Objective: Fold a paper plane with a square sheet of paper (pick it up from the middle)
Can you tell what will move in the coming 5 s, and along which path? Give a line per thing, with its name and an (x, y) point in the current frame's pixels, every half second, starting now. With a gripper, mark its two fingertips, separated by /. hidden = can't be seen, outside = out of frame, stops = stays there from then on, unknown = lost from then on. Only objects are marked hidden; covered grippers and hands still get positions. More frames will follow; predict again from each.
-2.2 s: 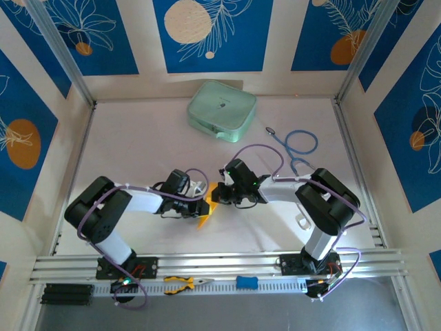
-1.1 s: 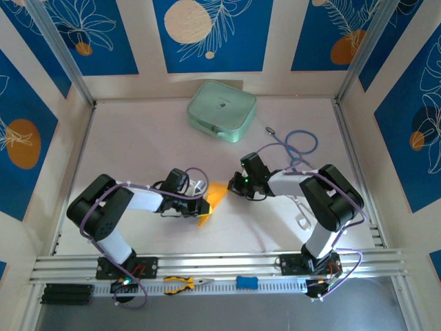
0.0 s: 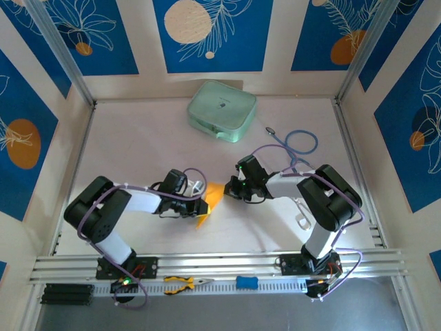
robot's left gripper: (209, 212)/(209, 212) (211, 200)/(212, 200) (212, 208)/(212, 208) (209, 211)/(209, 211) (209, 212)/(210, 212) (207, 216)/(207, 216) (199, 225)/(200, 225) (199, 204)/(204, 203) (203, 208)/(208, 207) (208, 209)/(211, 208) (209, 207)/(210, 207)
robot's right gripper: (226, 192)/(227, 192) (226, 192)/(227, 192) (227, 192)/(227, 192) (228, 192)/(228, 193) (220, 190)/(221, 190) (222, 196)/(223, 196) (223, 195)/(223, 195) (225, 194)/(228, 195) (222, 205)/(225, 206) (217, 206)/(219, 207) (218, 206)/(221, 207)

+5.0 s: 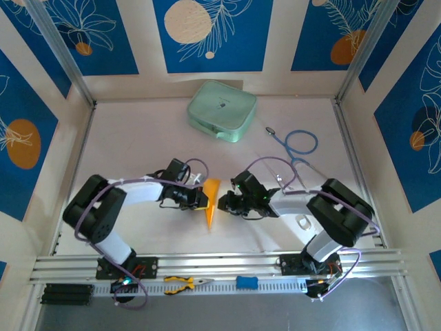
orange paper plane: (211, 198) (196, 190) (192, 201) (194, 201) (193, 201) (195, 202) (198, 203) (199, 201) (199, 199) stops
robot's left gripper: (209, 207)/(209, 207) (192, 199)/(192, 199) (189, 205)/(189, 205) (190, 206)/(192, 206) (190, 207)/(192, 208) (190, 209)/(194, 210) (190, 209)/(198, 210) (193, 207)/(204, 208) (194, 203)/(207, 202) (171, 181)/(194, 179) (115, 167)/(141, 163)
robot's right gripper: (219, 206)/(221, 207) (223, 204)/(226, 205) (221, 207)/(225, 208) (220, 206)/(224, 207) (220, 207)/(224, 208) (219, 206)/(223, 208) (227, 203)/(232, 204) (239, 201)/(245, 203) (243, 204)/(249, 206) (266, 181)/(280, 185) (283, 170)/(302, 171)

